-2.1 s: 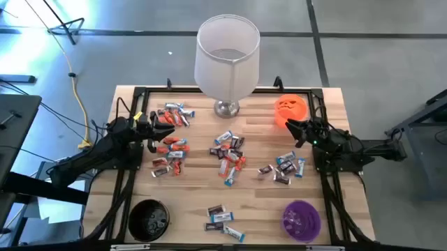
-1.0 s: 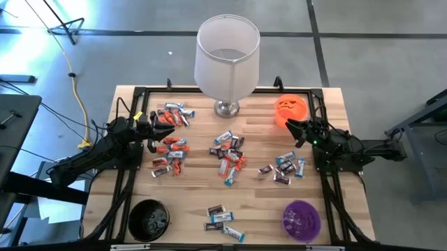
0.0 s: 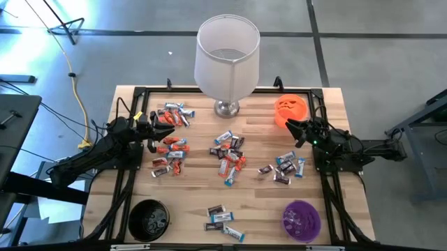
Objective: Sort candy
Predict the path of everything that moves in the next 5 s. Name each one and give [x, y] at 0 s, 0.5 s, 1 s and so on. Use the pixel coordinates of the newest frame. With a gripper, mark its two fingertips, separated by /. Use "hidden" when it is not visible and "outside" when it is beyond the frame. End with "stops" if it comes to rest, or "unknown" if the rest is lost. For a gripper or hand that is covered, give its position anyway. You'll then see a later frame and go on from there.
robot's right gripper: [285, 123]/[287, 120] [285, 123]/[287, 120] [285, 123]/[287, 120] [285, 123]/[287, 120] [285, 123]/[287, 120] [286, 122]/[288, 119] [281, 136]/[281, 131] [280, 140]/[280, 135] [284, 141]/[285, 136] [290, 155]/[293, 150] [290, 157]/[290, 151]

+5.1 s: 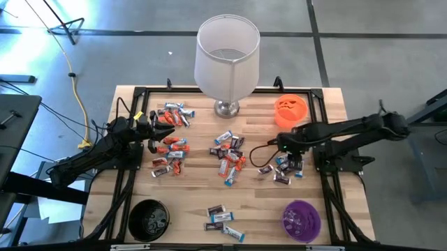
blue and white candy bar: [286, 158] [286, 158] [287, 157] [291, 156] [294, 153] hidden hidden hidden hidden [287, 114] [287, 114]
robot's right gripper: [289, 158]/[289, 151] [285, 159]/[285, 153] [286, 160]/[286, 154] [290, 155]/[290, 155] [297, 154]/[297, 154] [291, 125]/[292, 125] [299, 101]/[299, 101] [297, 103]/[302, 99] [297, 133]/[304, 129] [301, 161]/[309, 158] [298, 169]/[305, 167]

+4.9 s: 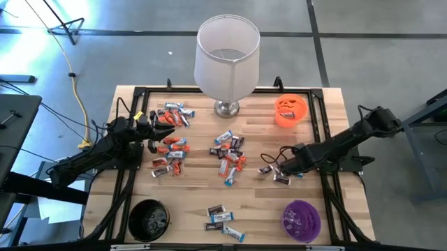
blue and white candy bar: [300, 167] [300, 166] [300, 166] hidden [284, 142] hidden hidden [286, 112] stops
robot's right gripper: [297, 169]/[304, 167] [296, 169]/[303, 168] [298, 169]/[299, 169] [294, 162]/[295, 162] [278, 139]/[279, 139] [297, 111]/[298, 111] [295, 101]/[296, 100] [291, 101]/[297, 100] [295, 126]/[302, 124] [287, 158]/[293, 154] [284, 167]/[289, 162]

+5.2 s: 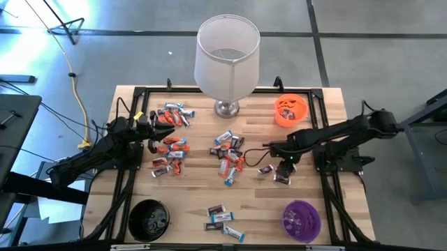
brown chocolate bar: [284, 166] [284, 166] [282, 166] [281, 167] [279, 168] hidden hidden [295, 218] stops
robot's right gripper: [284, 169]/[288, 162] [286, 167]/[287, 160] [282, 165]/[284, 162] [286, 165]/[287, 165] [285, 165]/[285, 165] [293, 197]/[293, 197] [304, 219]/[307, 219] [300, 203]/[308, 201] [298, 178]/[303, 173] [292, 175]/[295, 169] [286, 175]/[288, 169]

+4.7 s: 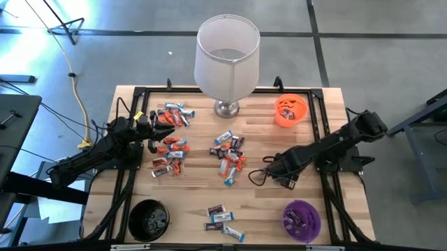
robot's right gripper: [292, 174]/[294, 168] [286, 174]/[287, 168] [285, 175]/[287, 170] [284, 175]/[285, 175] [276, 182]/[276, 182] [302, 222]/[302, 222] [301, 220]/[306, 218] [285, 215]/[290, 211] [285, 177]/[290, 172] [288, 175]/[291, 170] [281, 181]/[284, 176]

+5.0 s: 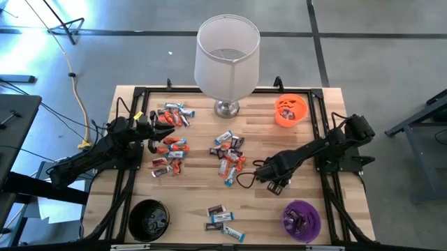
brown chocolate bar: [282, 180] [282, 180] [281, 179] hidden hidden hidden hidden [298, 222] stops
robot's right gripper: [281, 181]/[284, 176] [282, 183]/[285, 178] [280, 182]/[282, 179] [279, 179]/[279, 179] [286, 195]/[286, 195] [301, 216]/[302, 216] [301, 220]/[309, 217] [275, 181]/[279, 175] [271, 162]/[272, 157] [273, 170]/[274, 166] [267, 172]/[267, 168]

